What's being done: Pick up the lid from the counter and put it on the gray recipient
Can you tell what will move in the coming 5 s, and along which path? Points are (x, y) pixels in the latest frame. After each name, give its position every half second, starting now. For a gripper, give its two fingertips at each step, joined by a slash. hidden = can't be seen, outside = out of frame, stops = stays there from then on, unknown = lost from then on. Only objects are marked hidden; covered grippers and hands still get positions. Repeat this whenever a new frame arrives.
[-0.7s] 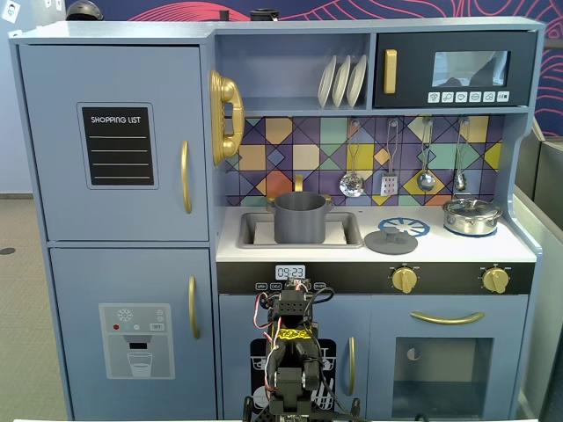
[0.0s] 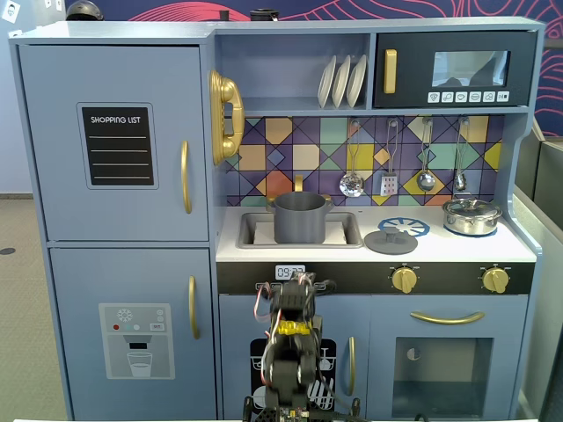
gray pot lid: (391, 242) (391, 242) (391, 242) (391, 242) (391, 242) (392, 242) (397, 242) (394, 225) (341, 193) (315, 192) (304, 196)
black robot gripper: (297, 289)/(303, 289) (320, 269)/(329, 269) (343, 249)/(356, 249) (360, 236)/(380, 236) (372, 236)/(397, 235) (383, 236)/(405, 236) (391, 235)/(404, 235) (389, 218)/(399, 219) (336, 187)/(346, 188) (309, 185)/(320, 185) (298, 189)/(310, 189)

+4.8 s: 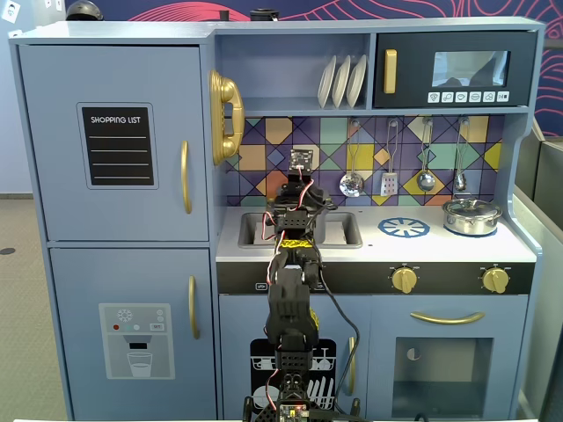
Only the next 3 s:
black robot gripper: (299, 188)/(310, 188) (297, 189)/(310, 189) (295, 191)/(310, 191) (289, 191)/(309, 191) (288, 255)/(298, 255) (296, 296)/(300, 296) (296, 296)/(300, 296)

